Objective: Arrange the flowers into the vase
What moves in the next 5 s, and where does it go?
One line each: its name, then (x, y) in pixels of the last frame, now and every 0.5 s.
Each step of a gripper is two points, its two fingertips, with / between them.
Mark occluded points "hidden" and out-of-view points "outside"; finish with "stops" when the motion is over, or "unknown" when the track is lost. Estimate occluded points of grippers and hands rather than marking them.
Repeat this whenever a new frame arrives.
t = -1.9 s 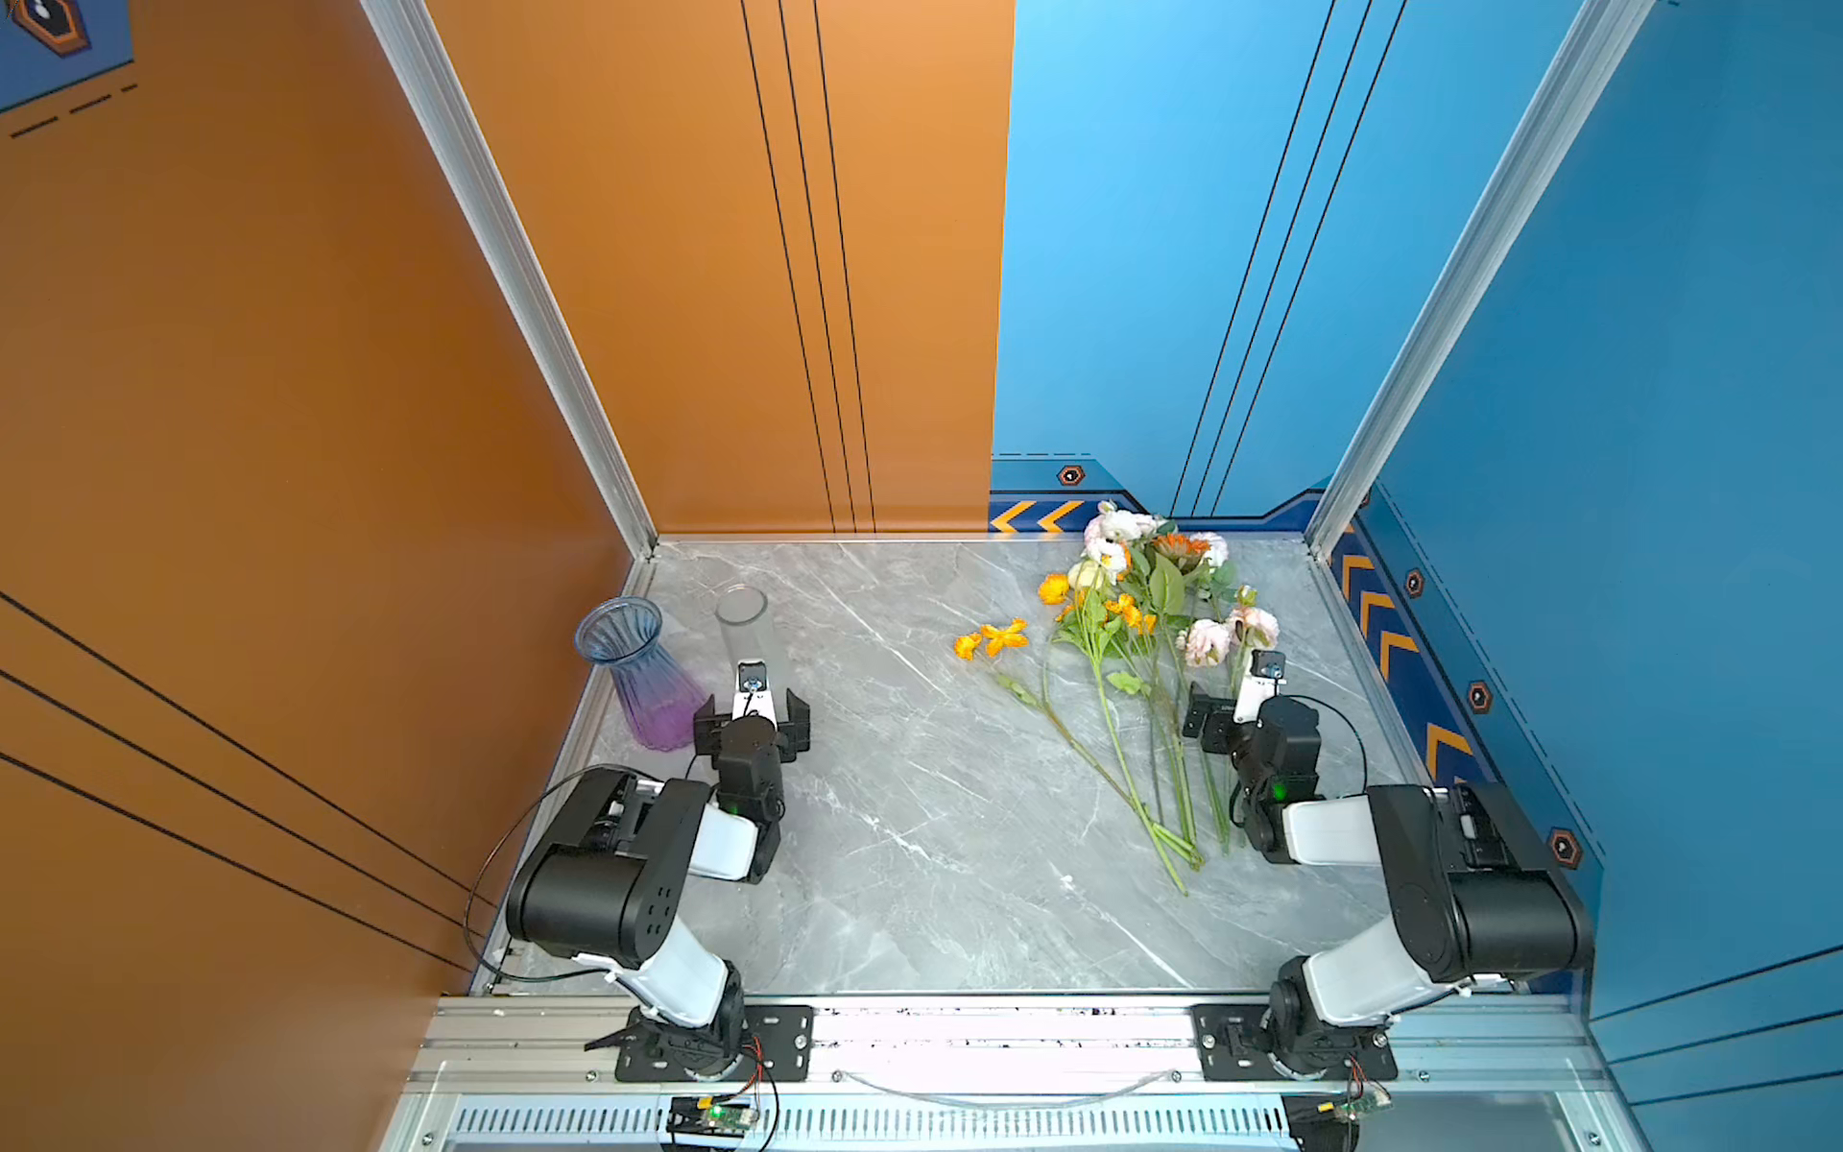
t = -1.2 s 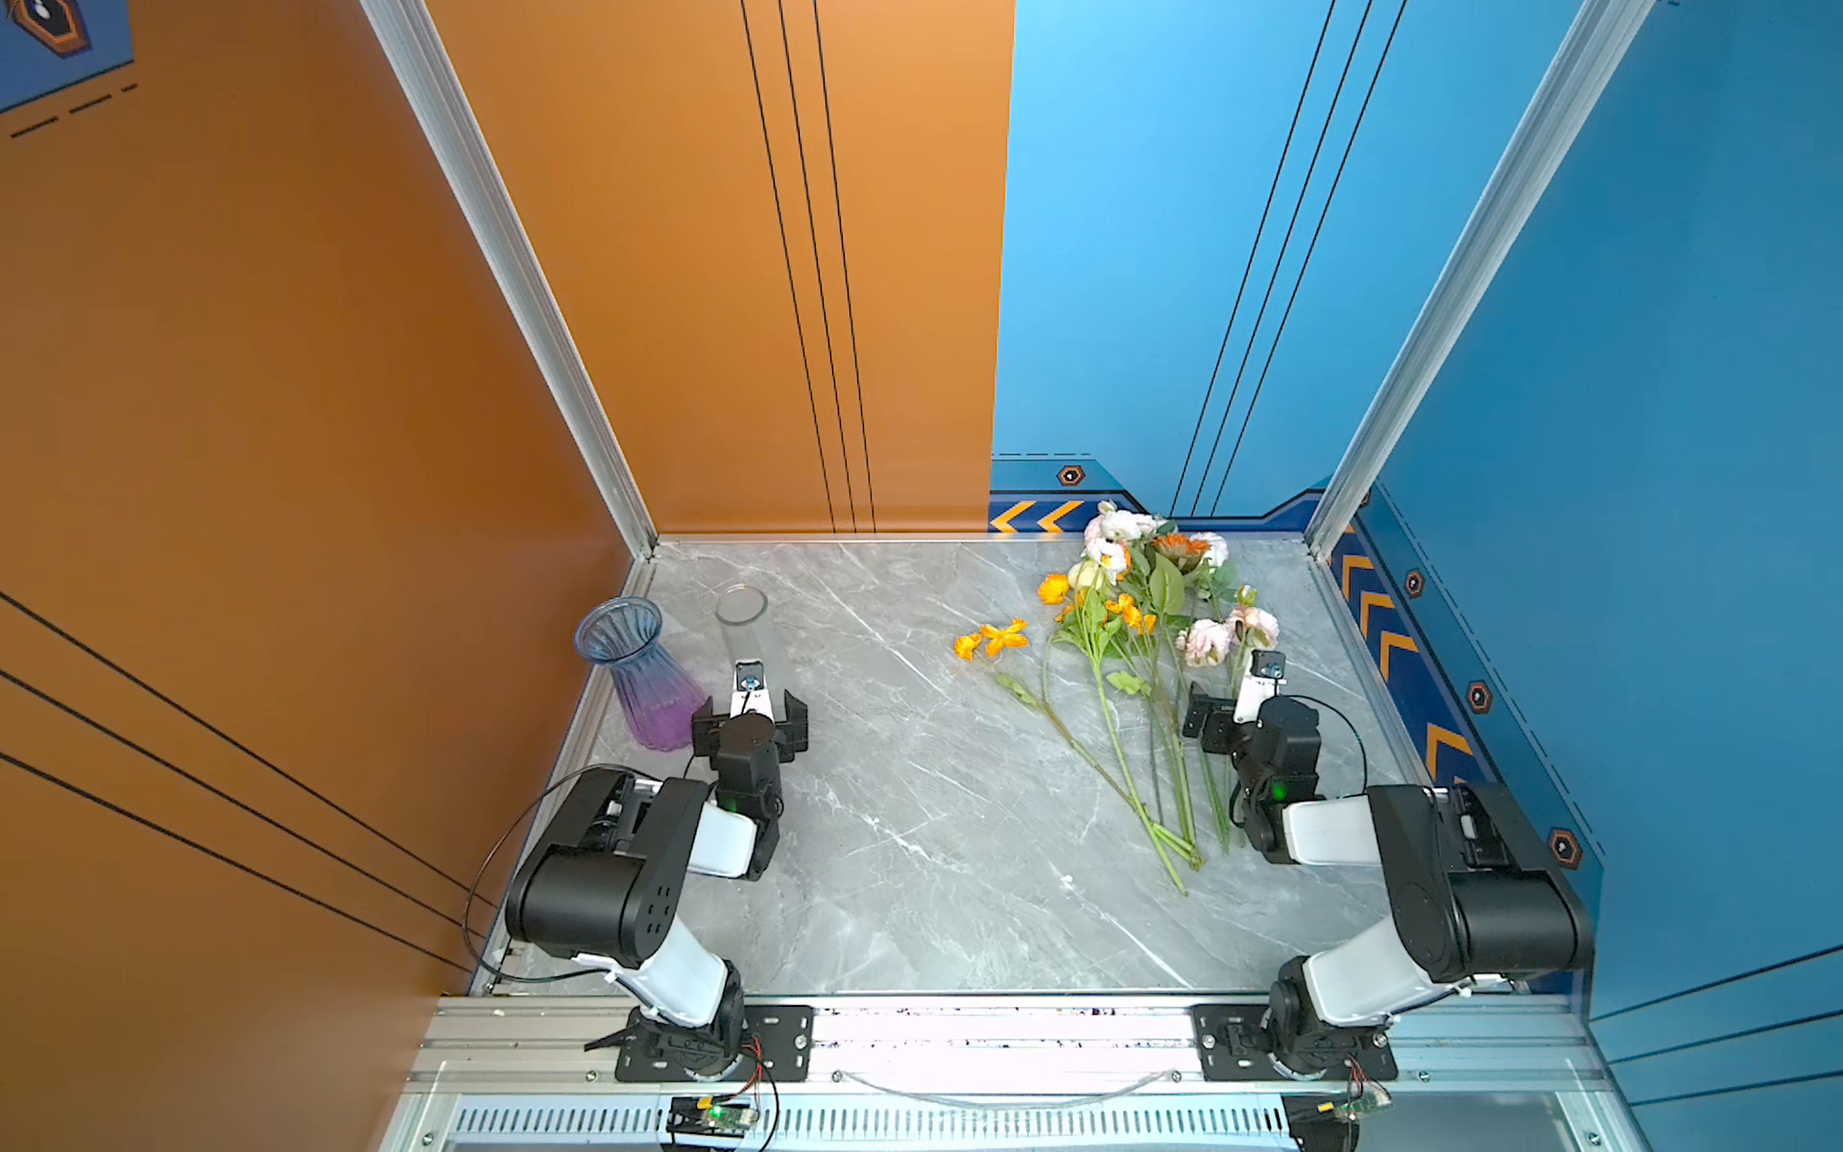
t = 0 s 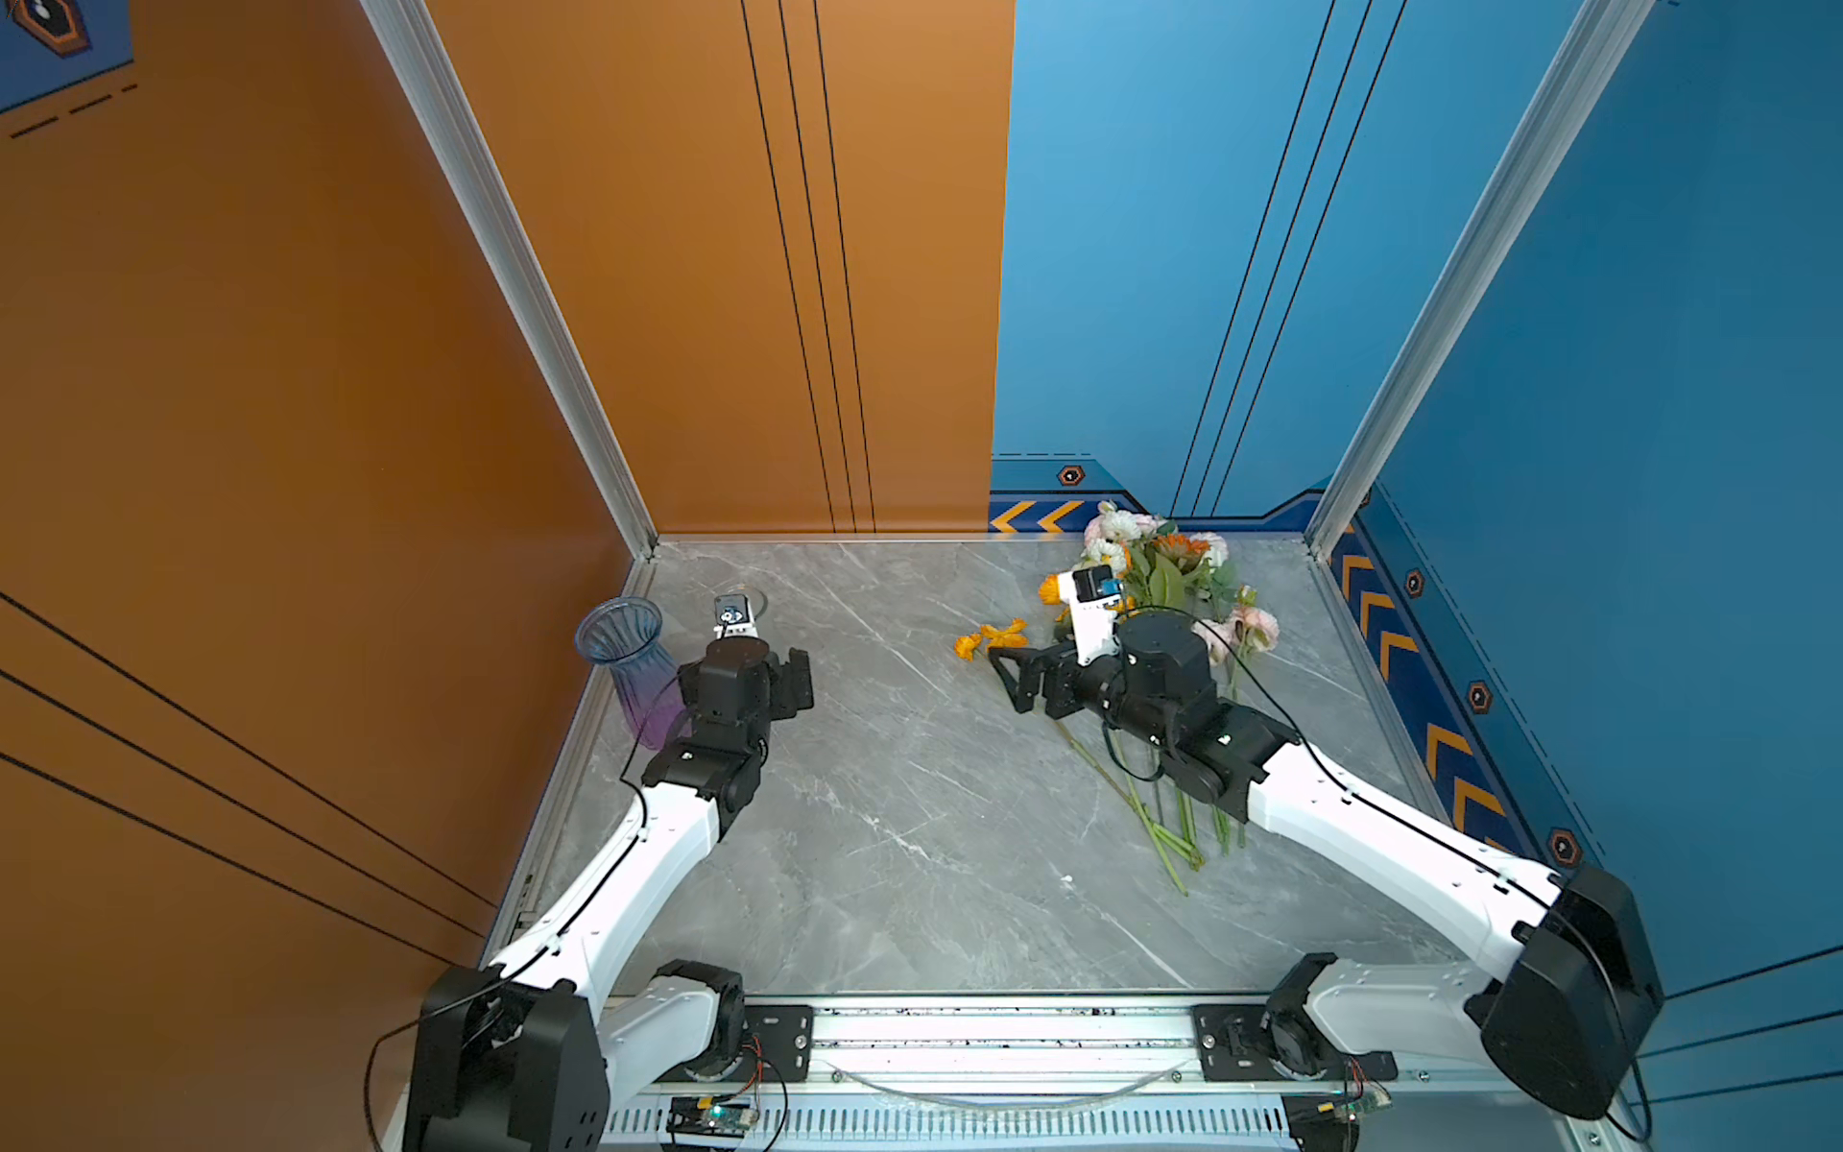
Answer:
clear glass vase: (746, 639) hidden hidden hidden hidden (927, 685) (973, 738) (985, 761) stops
robot's left gripper: (712, 663)/(790, 654) (715, 647)/(788, 634) (716, 632)/(786, 620) (725, 624)/(783, 617) (749, 624)/(800, 622) (890, 629)/(939, 650) (980, 692)/(1021, 730) (978, 711)/(1018, 751) (973, 712)/(1020, 765) (968, 668)/(1017, 731) (961, 603)/(999, 676)
robot's right gripper: (992, 652)/(1054, 633) (925, 680)/(981, 652) (921, 681)/(978, 653) (919, 684)/(976, 656) (918, 688)/(974, 660) (984, 699)/(1042, 678) (1058, 727)/(1118, 716) (1057, 728)/(1118, 717) (1056, 730)/(1116, 720) (1076, 718)/(1138, 715) (1133, 717)/(1171, 721)

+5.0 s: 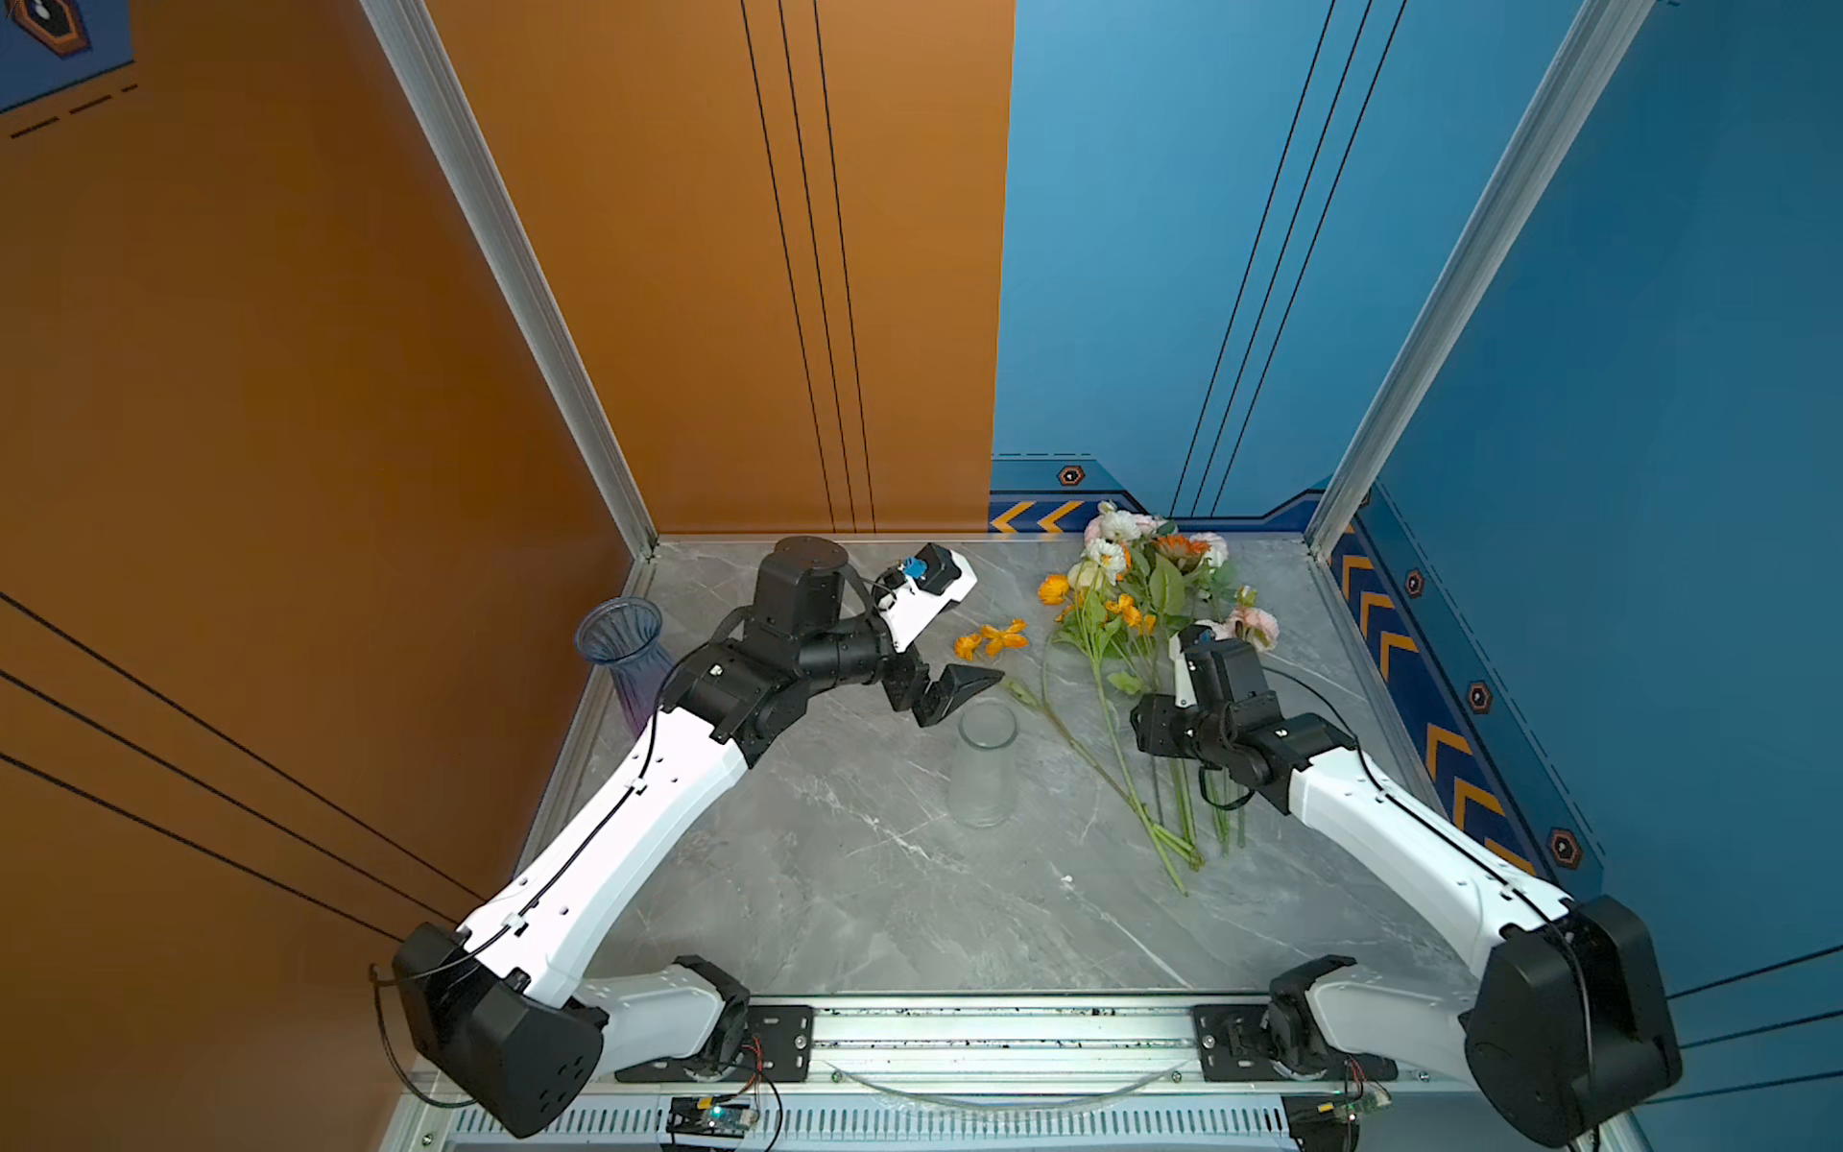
white flower stem: (1112, 651) (1112, 651) (1112, 651) (1112, 651) (1123, 612) (1140, 524) (1103, 369) (1094, 369) (1031, 475) (1008, 541) (1008, 559)
robot's left gripper: (961, 603)/(999, 676) (971, 667)/(1003, 739) (968, 668)/(1000, 738) (963, 665)/(997, 734) (957, 661)/(992, 729) (924, 655)/(962, 733) (931, 685)/(964, 760) stops
robot's right gripper: (1133, 717)/(1171, 720) (1108, 723)/(1134, 723) (1098, 721)/(1117, 719) (1105, 720)/(1110, 719) (1113, 680)/(1117, 680) (1121, 619)/(1125, 618) (1040, 537)/(1045, 535) (995, 533)/(999, 531) (972, 617)/(975, 615) (963, 658)/(966, 655) (964, 667)/(968, 665)

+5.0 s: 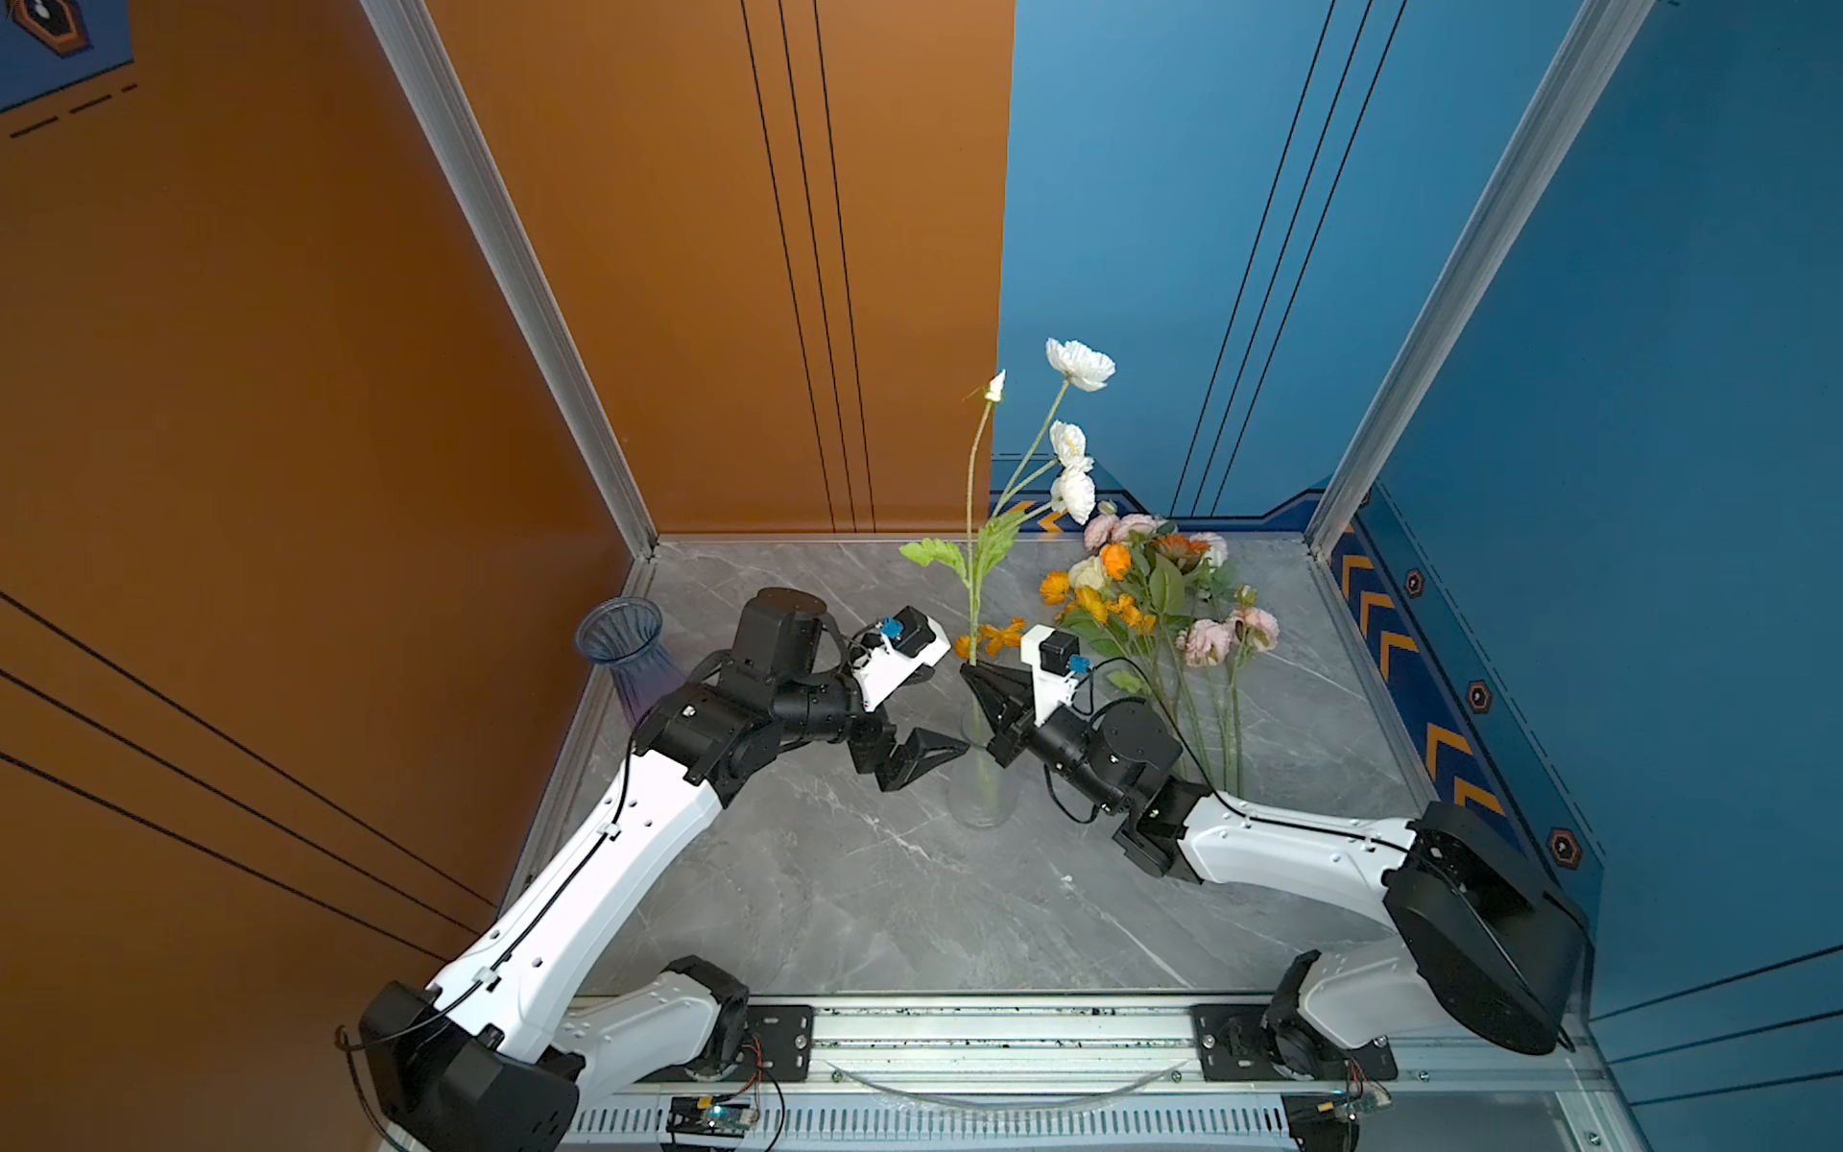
white flower stem: (1008, 559) (992, 561) (975, 563) (959, 564) stops
robot's left gripper: (932, 676)/(964, 747) (930, 674)/(962, 746) (930, 674)/(963, 746) (931, 674)/(963, 746) (986, 704)/(1017, 786) (1003, 724)/(1039, 808) stops
robot's right gripper: (964, 667)/(968, 665) (963, 680)/(971, 673) (955, 689)/(981, 667) (973, 694)/(1022, 656) (1141, 646)/(1175, 651) (1146, 636)/(1171, 644) (1135, 649)/(1156, 655) (1143, 652)/(1165, 658) (1151, 658)/(1158, 660) (1162, 639)/(1165, 639) (1172, 636)/(1175, 637)

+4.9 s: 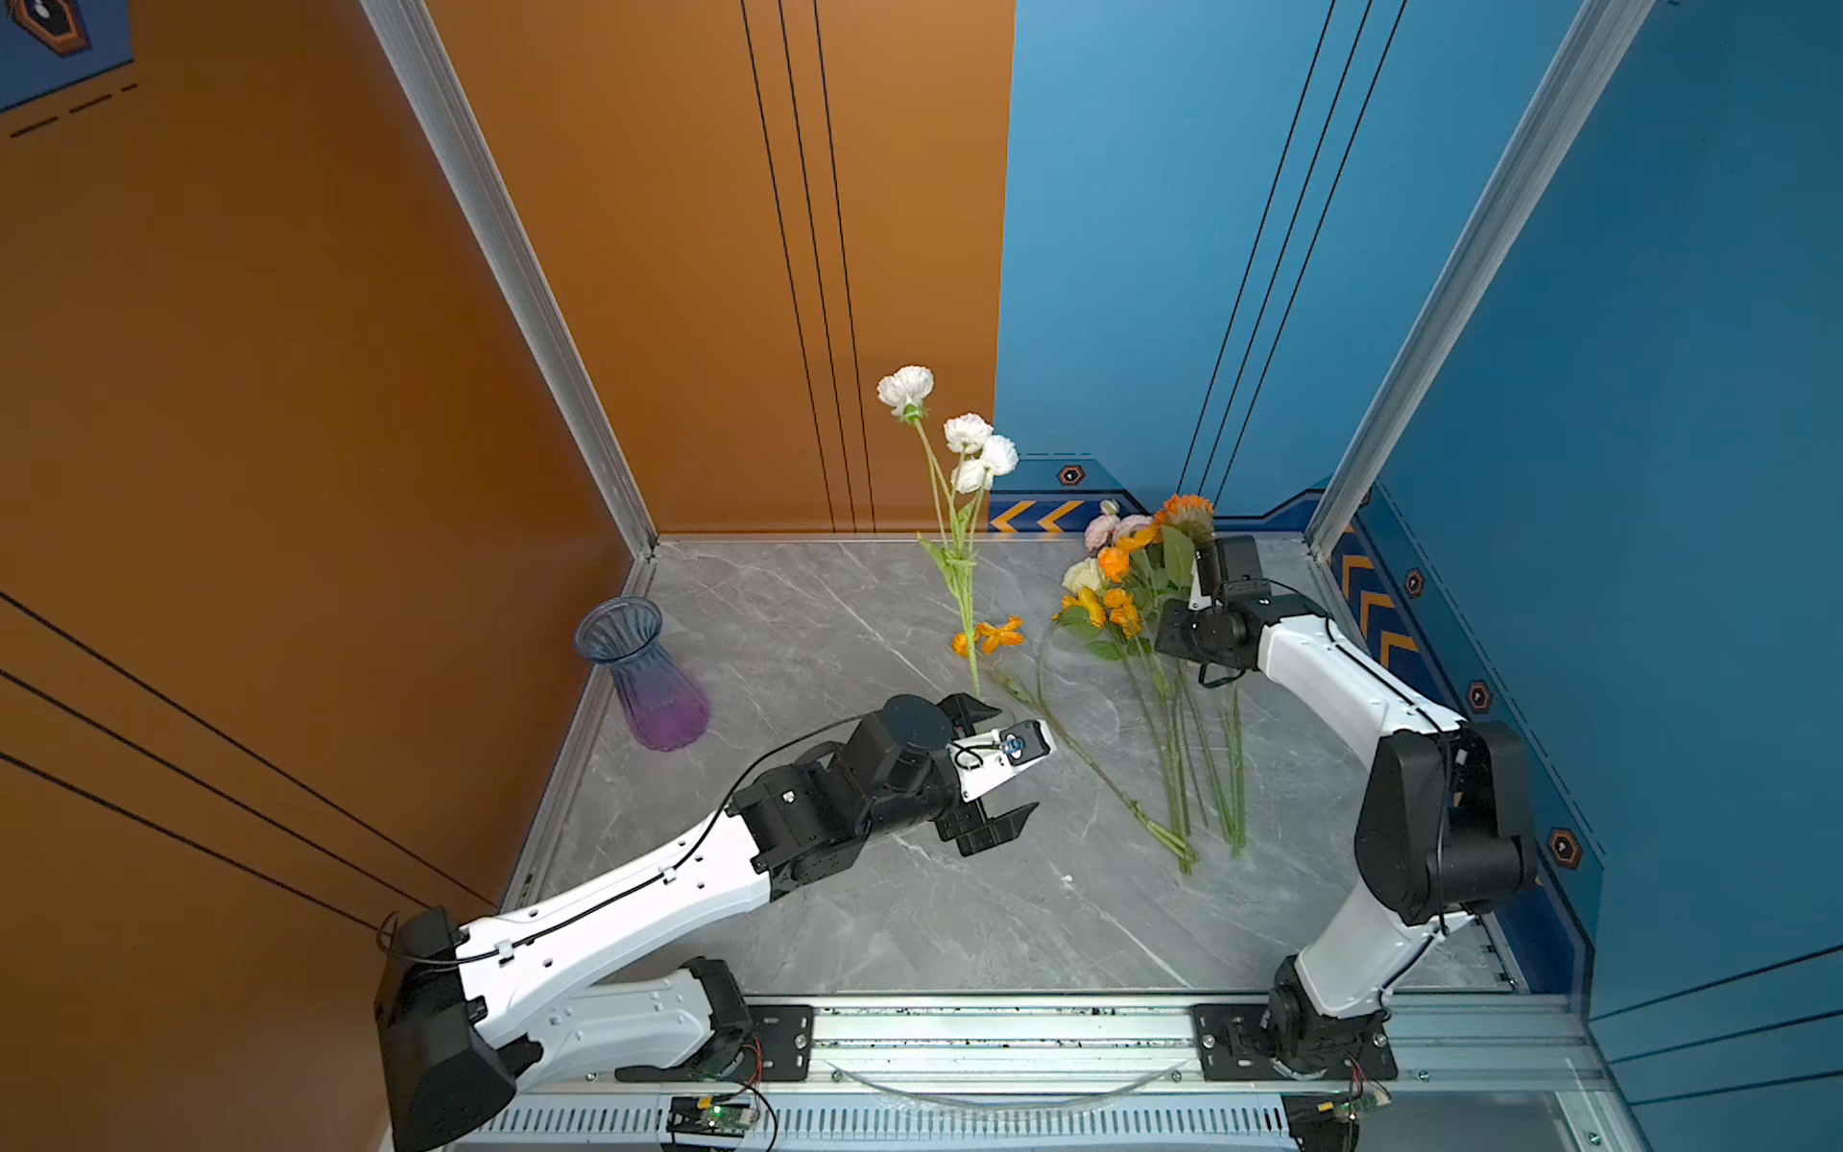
orange gerbera with broad leaves: (1181, 622) (1224, 610) (1185, 518) (1175, 462) (1137, 512) (1094, 581) (1084, 613) (1053, 624) (1057, 630) stops
robot's left gripper: (999, 715)/(1033, 803) (997, 713)/(1031, 800) (912, 660)/(963, 748) (889, 683)/(939, 770) (898, 687)/(945, 773) (904, 690)/(949, 776) (907, 691)/(951, 778) (911, 694)/(954, 780) (913, 695)/(955, 781) (914, 695)/(956, 782) (947, 701)/(987, 785)
robot's right gripper: (1173, 636)/(1176, 637) (1220, 633)/(1223, 634) (1131, 564)/(1134, 564) (1092, 507)/(1095, 506) (1047, 546)/(1050, 546) (1028, 607)/(1032, 607) (1021, 632)/(1024, 633) (1011, 653)/(1022, 654) (1012, 654)/(1041, 657) (1004, 669)/(1073, 668) (1107, 702)/(1165, 701)

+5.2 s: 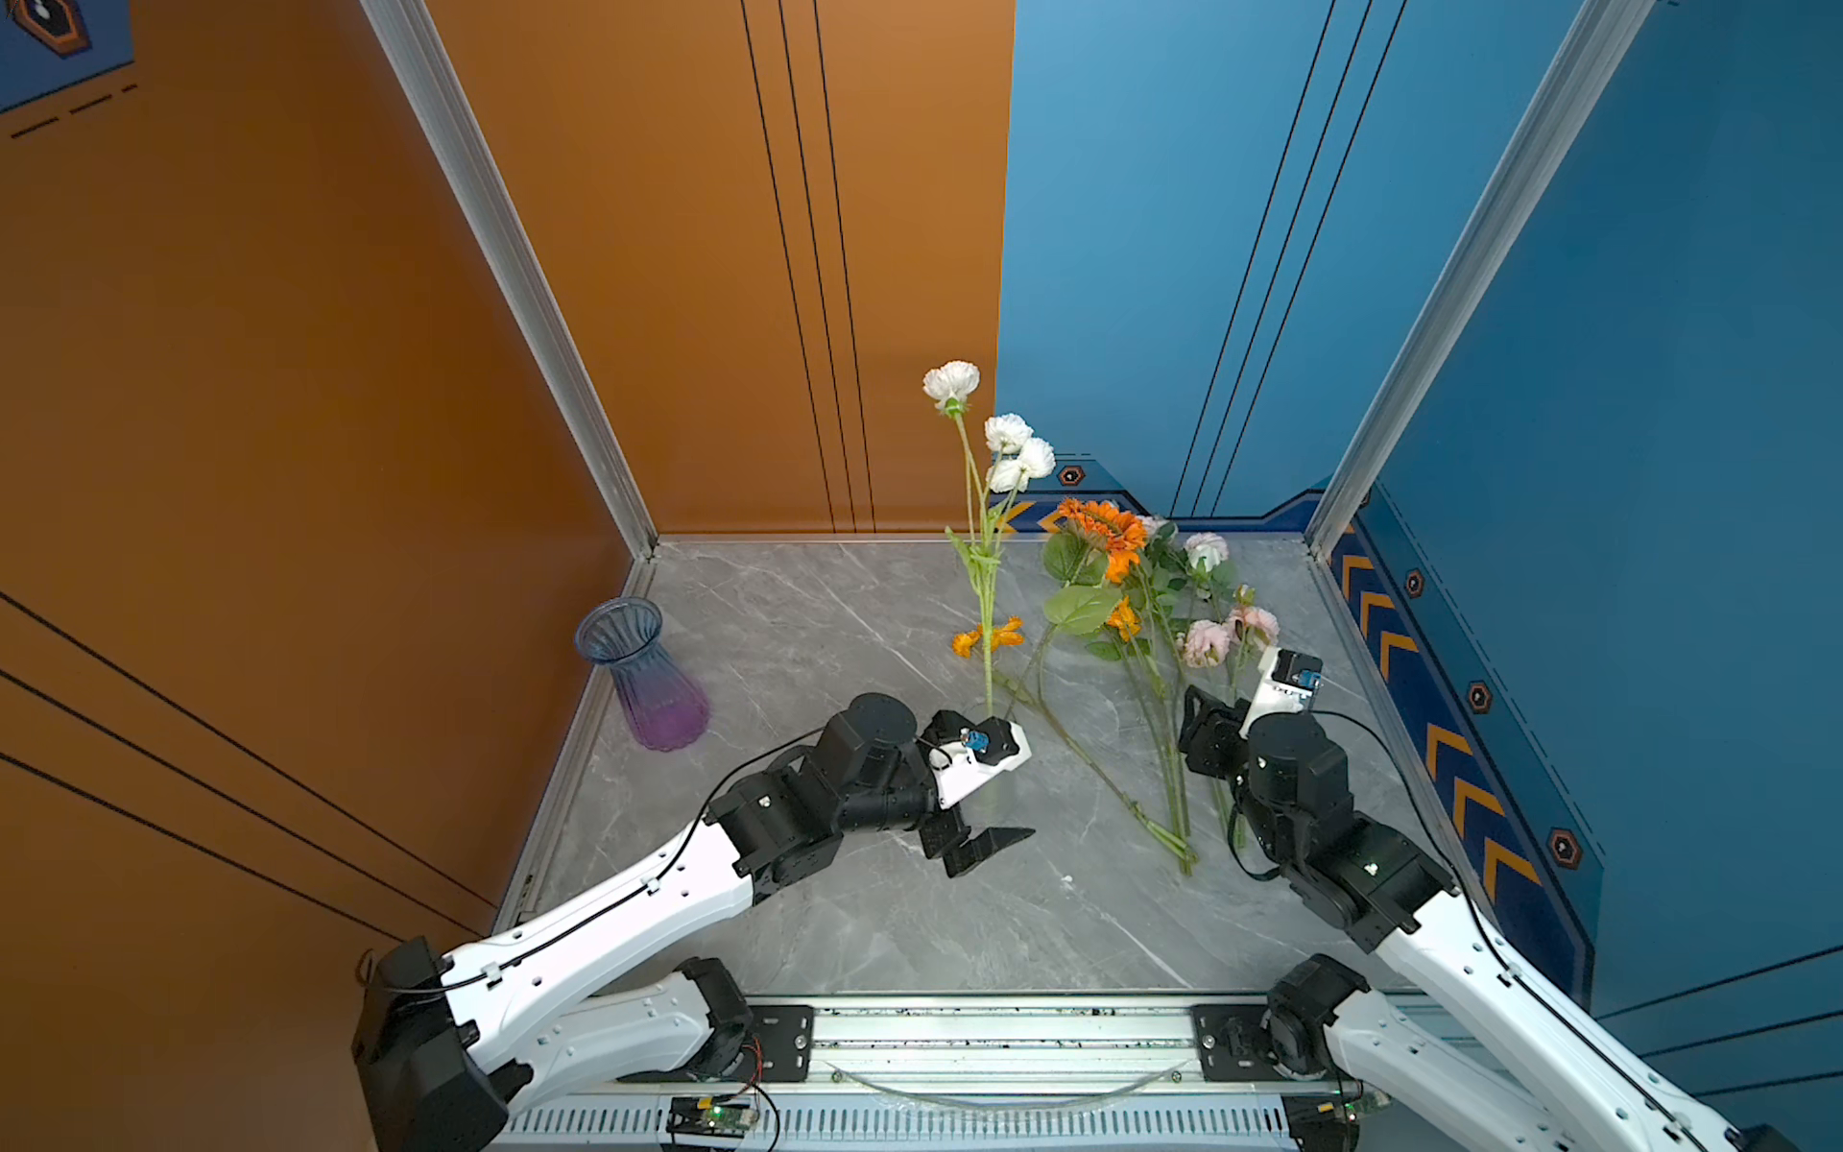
yellow-orange poppy stem: (1065, 732) (1065, 732) (1065, 732) (1066, 729) (1067, 720) (1084, 696) (1132, 638) (1183, 571) (1206, 509) (1152, 464) (958, 490)
robot's left gripper: (998, 742)/(1028, 829) (985, 723)/(1018, 810) (977, 716)/(1012, 802) (975, 715)/(1010, 801) (974, 714)/(1010, 801) (974, 714)/(1009, 801) (973, 714)/(1008, 801) (971, 714)/(1006, 802) (926, 680)/(971, 762) (904, 683)/(951, 768) (900, 685)/(947, 772)
robot's right gripper: (1185, 693)/(1232, 705) (1094, 730)/(1119, 729) (1069, 759)/(1091, 753) (1076, 759)/(1091, 753) (1080, 760)/(1083, 759) (1090, 726)/(1092, 725) (1131, 682)/(1133, 682) (1161, 615)/(1162, 616) (1190, 584)/(1191, 584) (1124, 571)/(1126, 570) (968, 605)/(970, 603)

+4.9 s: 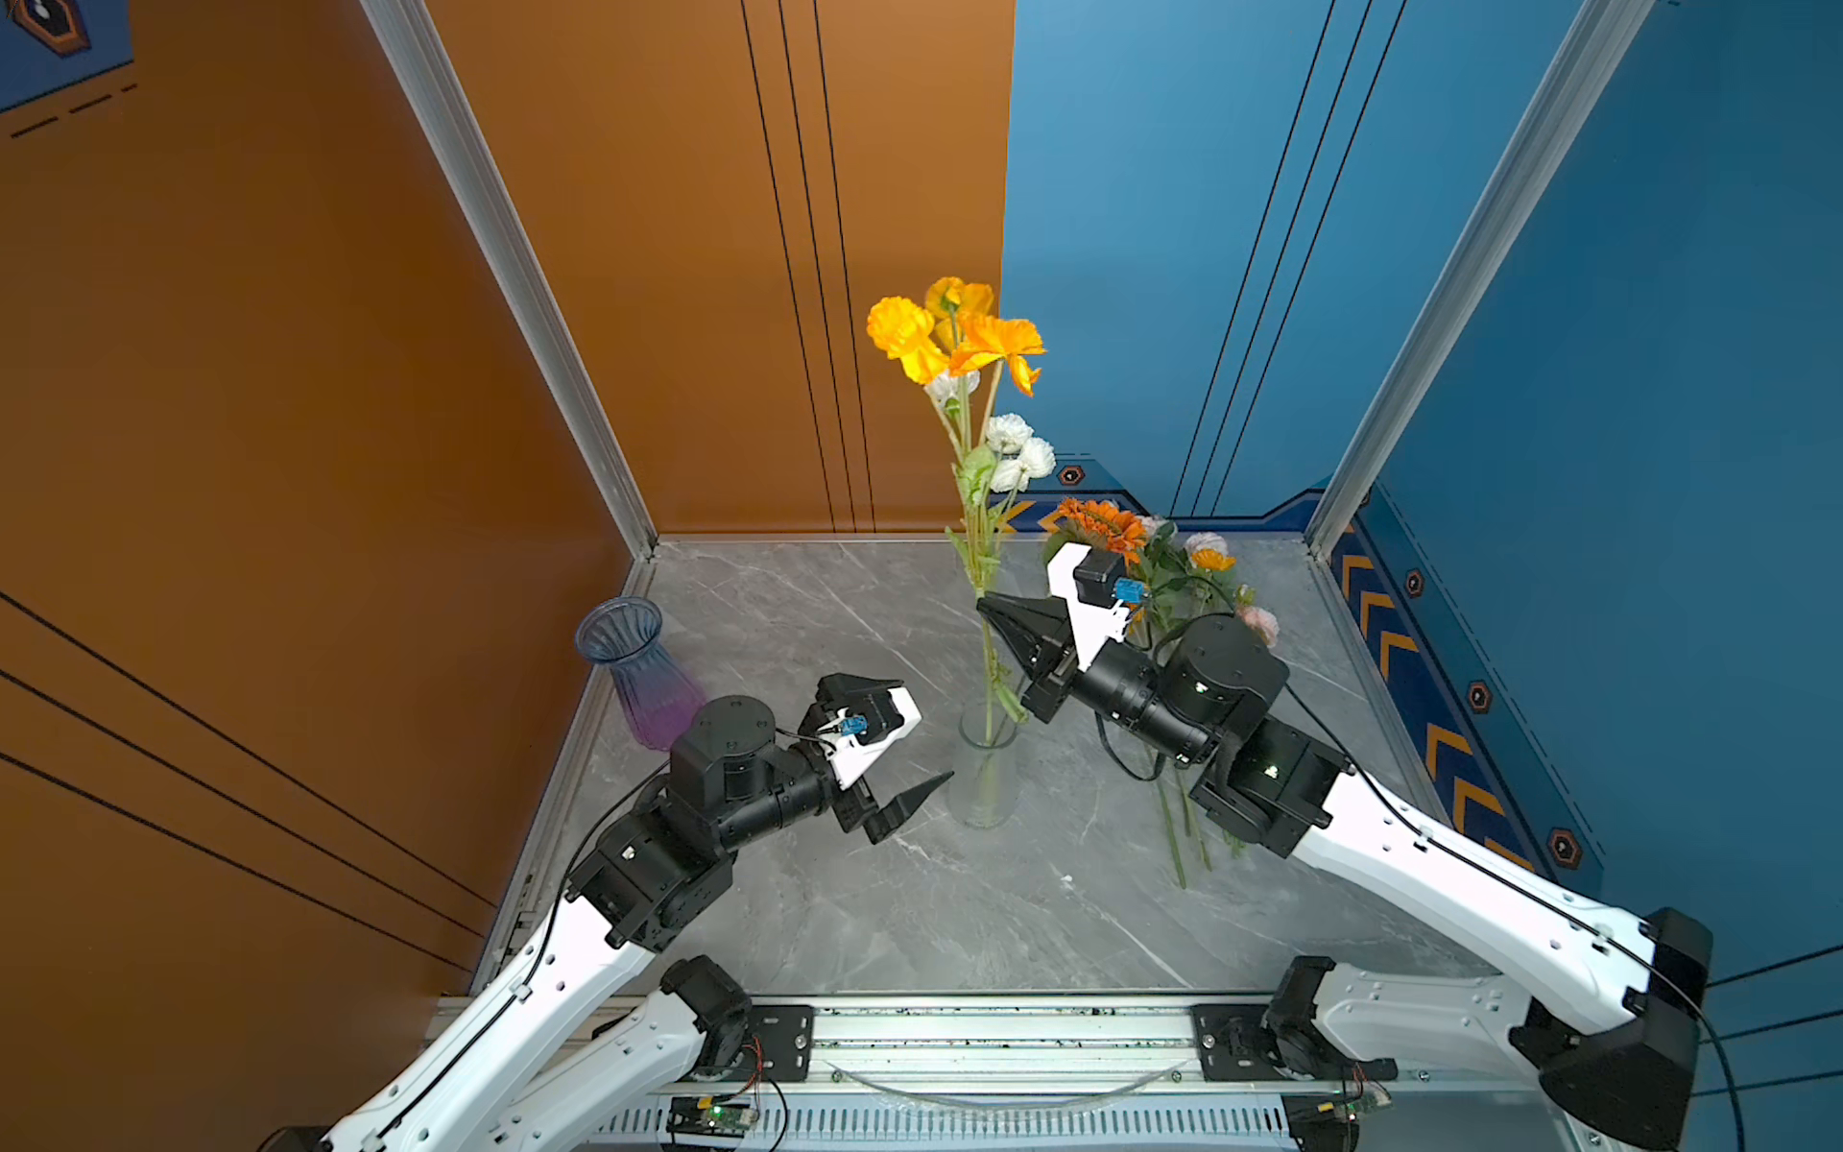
white flower stem: (988, 564) (988, 564) (988, 564) (1014, 564) stops
yellow-orange poppy stem: (965, 484) (913, 530) (919, 573) (926, 604) (923, 629) (918, 648) stops
robot's left gripper: (901, 685)/(948, 772) (900, 685)/(946, 772) (904, 687)/(949, 773) (901, 684)/(947, 770) (904, 685)/(949, 770) (906, 686)/(950, 771) (932, 700)/(970, 790) (1032, 716)/(1052, 819) (1030, 749)/(1046, 848) stops
robot's right gripper: (982, 601)/(984, 599) (938, 632)/(939, 630) (945, 654)/(946, 652) (956, 680)/(957, 678) (963, 701)/(974, 689) (962, 709)/(985, 684) (1012, 729)/(1059, 682) (1154, 697)/(1198, 698) (1128, 716)/(1150, 716) (1122, 707)/(1140, 706) (1133, 719)/(1144, 718)

